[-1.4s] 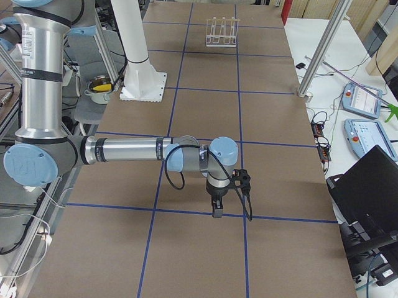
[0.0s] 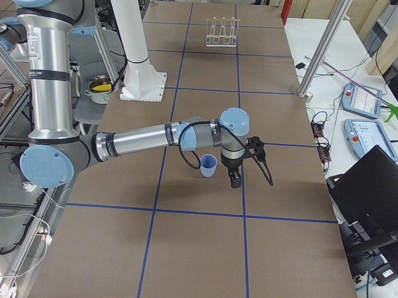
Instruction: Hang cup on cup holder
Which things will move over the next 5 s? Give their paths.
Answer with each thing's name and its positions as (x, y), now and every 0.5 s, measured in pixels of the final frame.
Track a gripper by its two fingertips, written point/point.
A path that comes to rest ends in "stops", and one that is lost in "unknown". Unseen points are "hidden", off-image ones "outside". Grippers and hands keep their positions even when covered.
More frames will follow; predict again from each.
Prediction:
light blue cup: (208, 165) (208, 165) (207, 166) (208, 165) (210, 158) (212, 152) (227, 124) hidden (226, 68) (222, 60) (213, 46)
robot's left gripper: outside outside outside outside outside outside outside outside outside (231, 3)/outside (218, 12)/(218, 0)
robot's right gripper: (228, 166)/(234, 185) (224, 153)/(232, 170) (214, 159)/(222, 175) (209, 163)/(216, 177) (211, 168)/(212, 171) (216, 155)/(216, 156) (231, 128)/(231, 128) (236, 101)/(236, 102) (231, 83)/(231, 84) (222, 70)/(222, 71) (212, 56)/(212, 57)

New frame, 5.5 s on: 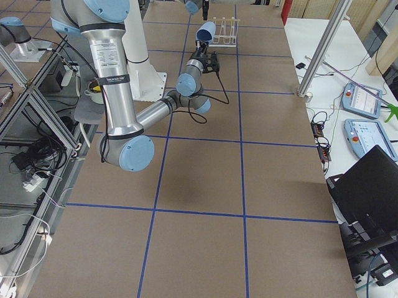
light blue cup: (206, 32) (197, 28) (192, 24) (192, 23) (193, 22) (194, 22) (194, 22) (193, 21) (193, 21) (198, 18) (211, 12)
robot's left gripper: (205, 21)/(206, 8) (199, 23)/(201, 10) (199, 24)/(201, 11) (198, 24)/(200, 10) (196, 23)/(199, 10) (195, 24)/(198, 11) (194, 24)/(197, 12) (194, 23)/(196, 13) (193, 22)/(195, 12) (198, 19)/(199, 9) (212, 14)/(212, 5)
robot's right gripper: (207, 44)/(207, 44) (197, 37)/(197, 37) (192, 35)/(193, 36) (193, 33)/(193, 34) (194, 33)/(194, 34) (194, 33)/(194, 34) (195, 33)/(195, 33) (194, 31)/(195, 33) (192, 28)/(196, 39) (196, 41)/(201, 57) (216, 65)/(218, 83)

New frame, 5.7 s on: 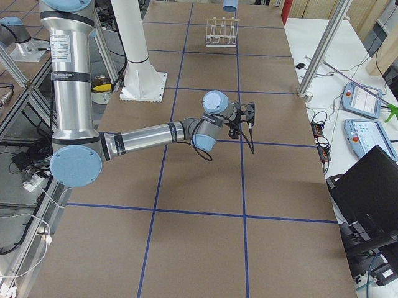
light blue cup: (230, 3) (233, 2) (236, 4) (235, 9) (235, 14) (235, 19) (233, 22) (231, 26) (230, 28) (231, 31) (231, 34)
robot's left gripper: outside outside outside (242, 2)/(239, 5) (238, 10)/(236, 14) (235, 15)/(232, 19) (232, 17)/(229, 22) (231, 22)/(228, 27) (231, 24)/(228, 29) stops
robot's right gripper: (239, 115)/(239, 134) (236, 154)/(238, 173) (223, 180)/(228, 201) (217, 186)/(222, 207) stops

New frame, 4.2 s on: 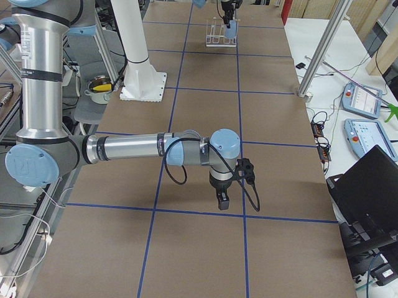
robot's left gripper: (231, 26)/(228, 31) (233, 27)/(229, 33) (233, 21)/(229, 28) (238, 2)/(233, 9) outside outside outside stops
robot's right gripper: (216, 185)/(221, 206) (216, 185)/(221, 206) (217, 186)/(222, 207) (215, 189)/(219, 210) (212, 195)/(215, 218) (212, 197)/(213, 220) (216, 194)/(216, 217) (217, 191)/(218, 213) stops

